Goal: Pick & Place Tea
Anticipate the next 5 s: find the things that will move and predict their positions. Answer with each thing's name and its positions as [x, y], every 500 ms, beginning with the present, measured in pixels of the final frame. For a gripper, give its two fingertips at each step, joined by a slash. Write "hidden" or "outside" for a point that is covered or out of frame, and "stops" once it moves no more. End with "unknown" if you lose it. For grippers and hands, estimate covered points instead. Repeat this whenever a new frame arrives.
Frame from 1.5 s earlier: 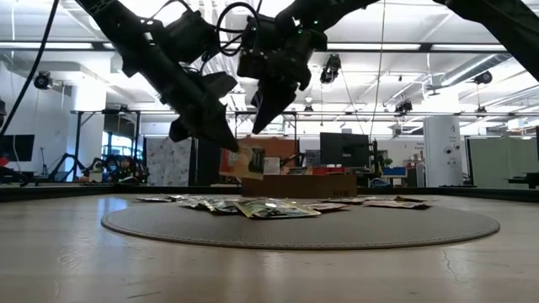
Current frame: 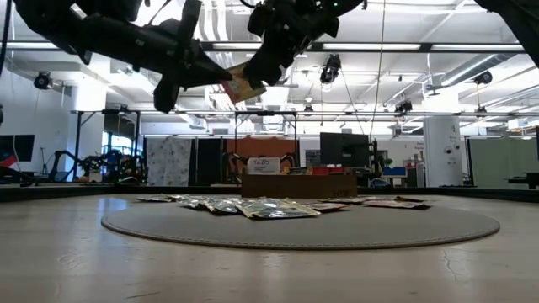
orange tea packet: [242, 82] [249, 89] [256, 96] [263, 104] [274, 110] [282, 111] [283, 113] [284, 114] [285, 112] [278, 125] [274, 184]
robot's left gripper: [231, 78]/[231, 78] [233, 75]/[233, 74] [232, 90]/[233, 88] [231, 92]/[232, 89] [246, 100]/[254, 88] [267, 109]/[276, 100] [277, 113]/[278, 113] [275, 115]/[275, 115] [279, 108]/[279, 108] [277, 117]/[277, 117] [269, 125]/[272, 123]
robot's right gripper: [245, 73]/[242, 81] [244, 78]/[244, 78] [250, 86]/[250, 86] [264, 99]/[264, 99] [272, 105]/[272, 105] [282, 107]/[282, 107] [286, 110]/[286, 110] [297, 104]/[292, 109] [301, 115]/[298, 119] [302, 118]/[302, 118] [308, 118]/[308, 118]

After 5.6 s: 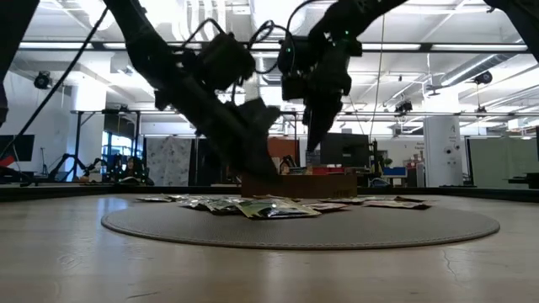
orange tea packet: [274, 199] [274, 199] [276, 198] [279, 198] [282, 198] [284, 199] [284, 193] [284, 187] [284, 180] [288, 175] [294, 171]
robot's left gripper: [275, 182]/[278, 181] [265, 196]/[268, 195] [261, 187]/[265, 186] [263, 205]/[267, 203] [263, 209]/[267, 208] [268, 210]/[272, 209] [268, 210]/[273, 209] [269, 209]/[273, 208] [266, 179]/[270, 178] [256, 121]/[260, 119] [256, 105]/[260, 102]
robot's right gripper: [312, 145]/[310, 151] [297, 168]/[298, 174] [293, 187]/[299, 194] [291, 189]/[298, 196] [294, 189]/[302, 196] [293, 185]/[297, 191] [300, 191]/[304, 196] [301, 195]/[302, 196] [298, 174]/[298, 174] [313, 141]/[313, 141] [312, 138]/[312, 138]

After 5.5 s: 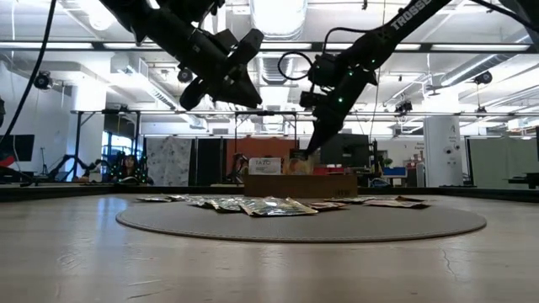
robot's left gripper: [256, 105]/[260, 102] [253, 107]/[258, 105] [253, 106]/[257, 103] [211, 110]/[215, 108] [186, 139]/[190, 138] [186, 174]/[190, 172] [170, 193]/[174, 193] [172, 169]/[176, 168] [165, 183]/[170, 180] [157, 187]/[162, 185] [156, 191]/[161, 189]
robot's right gripper: [307, 153]/[307, 153] [312, 172]/[312, 172] [311, 171]/[311, 171] [302, 133]/[304, 134] [278, 120]/[279, 125] [255, 144]/[259, 150] [228, 164]/[233, 169] [206, 172]/[210, 175] [202, 186]/[206, 188] [204, 170]/[207, 171] [199, 190]/[202, 188]

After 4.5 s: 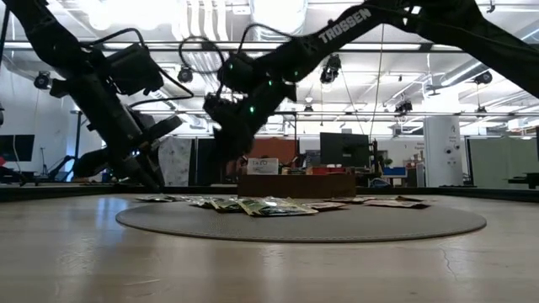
yellow-green tea packet: [183, 198] [183, 198] [183, 198] [183, 198] [183, 198] [181, 198] [177, 199] [176, 199] [178, 180] [168, 153] [165, 147]
round grey mat: [302, 219] [302, 219] [302, 219] [302, 219] [301, 219] [296, 219] [287, 219] stops
robot's left gripper: [157, 187]/[162, 185] [156, 191]/[161, 189] [158, 189]/[163, 187] [158, 191]/[163, 188] [167, 195]/[172, 192] [170, 193]/[174, 190] [160, 200]/[164, 196] [163, 197]/[164, 197] [170, 165]/[170, 165] [155, 130]/[155, 130] [155, 126]/[155, 126]
robot's right gripper: [204, 170]/[207, 171] [199, 190]/[202, 188] [198, 201]/[201, 200] [189, 181]/[193, 180] [203, 199]/[207, 198] [198, 202]/[201, 201] [189, 197]/[192, 195] [187, 195]/[191, 194] [185, 145]/[189, 146] [203, 104]/[206, 106] [206, 103]/[209, 105]

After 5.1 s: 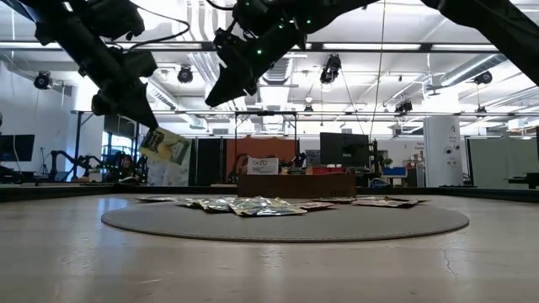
yellow-green tea packet: [165, 146] [148, 158] [135, 168] [135, 169] [145, 157] [166, 133] [192, 120] [209, 115] [211, 114] [210, 106] [199, 79]
robot's left gripper: [155, 126]/[155, 126] [143, 137]/[143, 137] [127, 146]/[127, 146] [130, 146]/[130, 146] [141, 133]/[141, 133] [159, 106]/[159, 106] [187, 101]/[187, 101] [205, 91]/[205, 91] [203, 92]/[203, 92] [190, 74]/[190, 73] [165, 67]/[166, 65]
robot's right gripper: [207, 103]/[210, 104] [232, 105]/[235, 107] [255, 110]/[258, 113] [259, 112]/[262, 115] [236, 101]/[238, 105] [209, 90]/[210, 95] [203, 96]/[207, 105] [204, 99]/[208, 107] [209, 107]/[209, 108] [215, 115]/[215, 115] [197, 71]/[197, 72]

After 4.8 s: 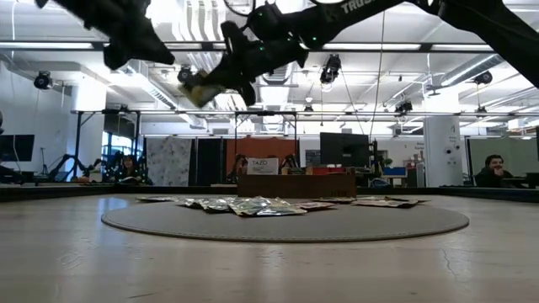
yellow-green tea packet: [202, 88] [195, 66] [195, 65] [196, 64] [196, 71] [198, 97] [227, 97] [254, 107] [259, 111] [259, 112] [252, 113]
robot's left gripper: [173, 62]/[174, 60] [167, 76]/[169, 74] [177, 70]/[181, 64] [185, 67]/[187, 62] [189, 70]/[189, 69] [187, 95]/[187, 95] [217, 96]/[217, 96] [246, 106]/[246, 106] [251, 110]/[251, 110] [250, 110]/[250, 110] [244, 107]/[244, 107]
robot's right gripper: [200, 83]/[200, 83] [194, 61]/[194, 61] [193, 57]/[193, 57] [194, 57]/[194, 57] [196, 57]/[198, 64] [237, 85]/[238, 94] [243, 83]/[244, 90] [257, 93]/[257, 99] [262, 104]/[262, 104] [264, 108]/[264, 108] [265, 109]/[265, 109]

